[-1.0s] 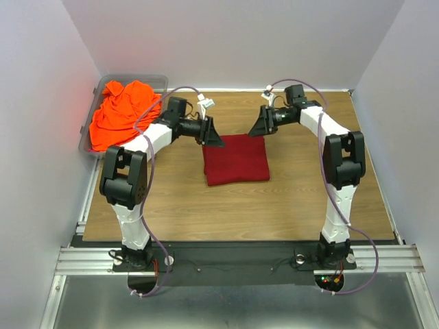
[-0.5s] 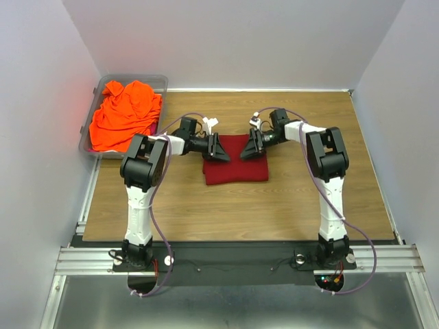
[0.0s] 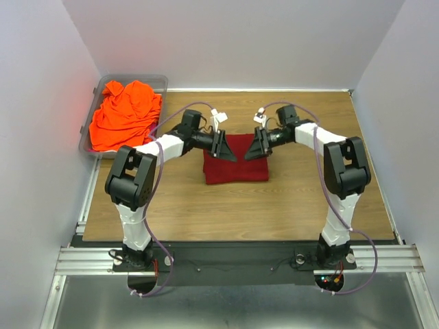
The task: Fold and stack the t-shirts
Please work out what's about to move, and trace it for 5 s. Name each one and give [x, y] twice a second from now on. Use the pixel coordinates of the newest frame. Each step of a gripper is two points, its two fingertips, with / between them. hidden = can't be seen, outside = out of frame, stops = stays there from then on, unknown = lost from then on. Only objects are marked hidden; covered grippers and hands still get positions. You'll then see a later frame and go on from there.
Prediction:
folded dark red t-shirt: [236, 159] [236, 159] [239, 160] [244, 157] [259, 149] [306, 137] [327, 132] [327, 132] [327, 130] [329, 122] [329, 116]
left gripper: [237, 160]/[233, 160] [229, 176]/[225, 176] [209, 145]/[204, 146] [193, 129]/[189, 131] [186, 135]/[182, 137] [189, 133]/[185, 134] [190, 134]/[187, 135] [190, 135]/[186, 137] [189, 135]/[186, 137] stops
right gripper: [245, 158]/[248, 159] [250, 173]/[254, 174] [241, 163]/[252, 160] [237, 158]/[252, 153] [249, 157]/[264, 152] [296, 144]/[311, 139] [320, 140]/[334, 137] [314, 153]/[333, 153] [310, 157]/[332, 158] [317, 145]/[337, 145] [320, 138]/[339, 137]

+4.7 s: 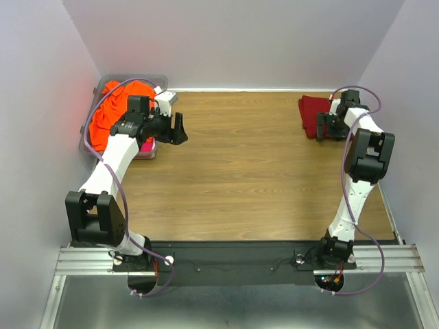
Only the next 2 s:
folded dark red t-shirt: [329, 119] [329, 114] [329, 109] stops
right gripper: [320, 141]/[339, 140] [320, 136]/[339, 135] [320, 131]/[338, 130] [314, 132]/[333, 131] [296, 148]/[315, 146]

